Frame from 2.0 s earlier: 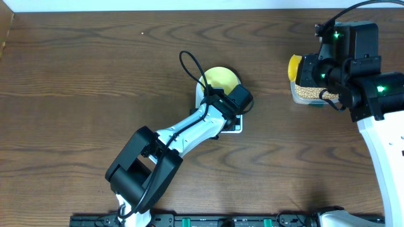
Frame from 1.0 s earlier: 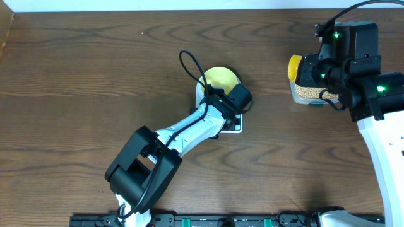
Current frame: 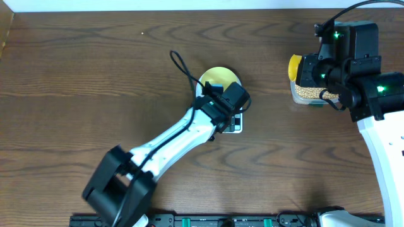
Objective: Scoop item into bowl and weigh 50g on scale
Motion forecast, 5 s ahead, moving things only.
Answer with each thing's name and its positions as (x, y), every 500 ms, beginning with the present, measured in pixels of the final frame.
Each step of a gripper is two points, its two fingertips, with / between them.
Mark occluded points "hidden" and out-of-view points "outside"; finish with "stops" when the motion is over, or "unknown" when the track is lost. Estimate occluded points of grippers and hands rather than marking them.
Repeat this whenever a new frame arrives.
yellow measuring scoop: (299, 68) (300, 68) (302, 68) (303, 70) (302, 78) (300, 87) (300, 90) (297, 84) (290, 77) (287, 73) (287, 68)
robot's left gripper: (195, 118)/(223, 119) (185, 117)/(215, 127) (170, 118)/(198, 134) (156, 115)/(185, 132) (156, 115)/(185, 131) (156, 114)/(185, 131) (156, 114)/(185, 131) (156, 115)/(185, 131) (156, 114)/(185, 131) (157, 112)/(186, 128) (153, 111)/(183, 126)
robot's right gripper: (302, 64)/(302, 64) (304, 64)/(304, 64) (305, 64)/(305, 64) (305, 64)/(305, 64) (304, 78)/(304, 78) (302, 82)/(302, 82) (302, 86)/(302, 86) (301, 76)/(301, 76) (292, 73)/(292, 73) (291, 67)/(291, 67) (291, 63)/(291, 63)

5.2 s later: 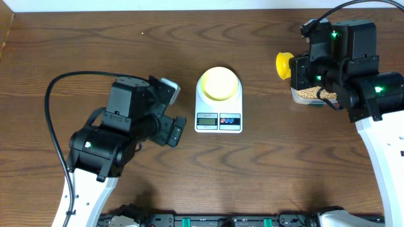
robot's left gripper: (155, 107)/(184, 122) (174, 101)/(200, 114) (197, 109)/(222, 118) (199, 107)/(224, 115) (190, 106)/(217, 109) (191, 112)/(218, 117) (190, 112)/(217, 115) (193, 114)/(219, 118) (193, 114)/(220, 118) stops

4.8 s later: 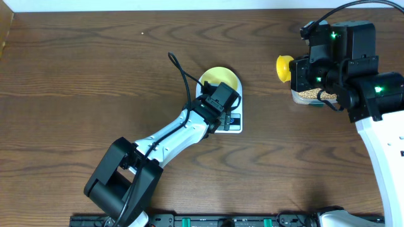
robot's left gripper: (194, 113)/(221, 117) (197, 115)/(223, 119) (196, 117)/(223, 121) (198, 115)/(224, 120) (197, 115)/(223, 120) (197, 115)/(223, 119) (195, 115)/(221, 117) (193, 117)/(219, 120) (197, 115)/(224, 126) (195, 116)/(220, 129) (195, 114)/(220, 127)

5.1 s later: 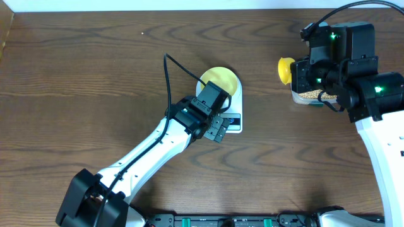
yellow measuring scoop: (288, 71) (288, 68) (289, 67) (289, 67) (289, 72) (290, 79) (290, 82) (290, 83) (289, 81) (288, 77) (287, 72)
robot's left gripper: (195, 114)/(220, 127) (195, 114)/(220, 127) (196, 113)/(216, 130) (184, 100)/(203, 118) (184, 95)/(203, 113) (169, 60)/(193, 77) (165, 60)/(189, 77) (165, 60)/(189, 77) (165, 60)/(189, 77) (165, 57)/(190, 73) (184, 89)/(207, 99)
robot's right gripper: (292, 67)/(292, 67) (291, 65)/(291, 65) (292, 64)/(292, 64) (292, 62)/(292, 62) (293, 66)/(293, 66) (293, 76)/(293, 76) (293, 79)/(293, 79) (292, 80)/(292, 80) (291, 79)/(291, 79) (291, 73)/(291, 73) (291, 68)/(291, 68)

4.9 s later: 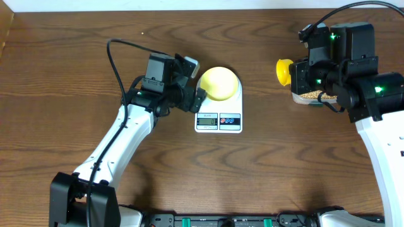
yellow measuring scoop: (287, 72) (287, 72) (287, 72) (287, 72) (293, 70) (312, 71) (327, 79) (329, 83) (329, 85) (326, 86) (323, 86)
robot's left gripper: (181, 84)/(205, 95) (182, 92)/(206, 106) (196, 99)/(217, 120) (198, 92)/(220, 112) (197, 98)/(221, 116) stops
robot's right gripper: (291, 68)/(291, 68) (291, 68)/(291, 68) (291, 68)/(291, 68) (291, 68)/(291, 68) (291, 67)/(291, 67) (324, 62)/(324, 62) (324, 71)/(324, 71) (325, 76)/(325, 76) (325, 76)/(325, 76) (320, 78)/(320, 78) (320, 80)/(320, 80)

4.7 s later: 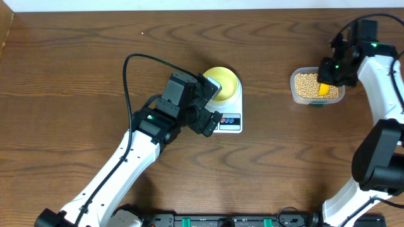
yellow measuring scoop: (325, 86) (322, 86) (321, 85) (324, 86) (328, 85) (327, 83) (328, 78) (327, 74) (326, 71) (325, 69) (309, 65)
robot's right gripper: (322, 78)/(322, 78) (319, 83)/(319, 83) (320, 88)/(320, 88) (325, 91)/(325, 91) (334, 88)/(334, 88) (334, 85)/(334, 85) (337, 82)/(337, 82) (336, 79)/(336, 79) (336, 76)/(336, 76) (336, 75)/(336, 75) (319, 72)/(319, 72)

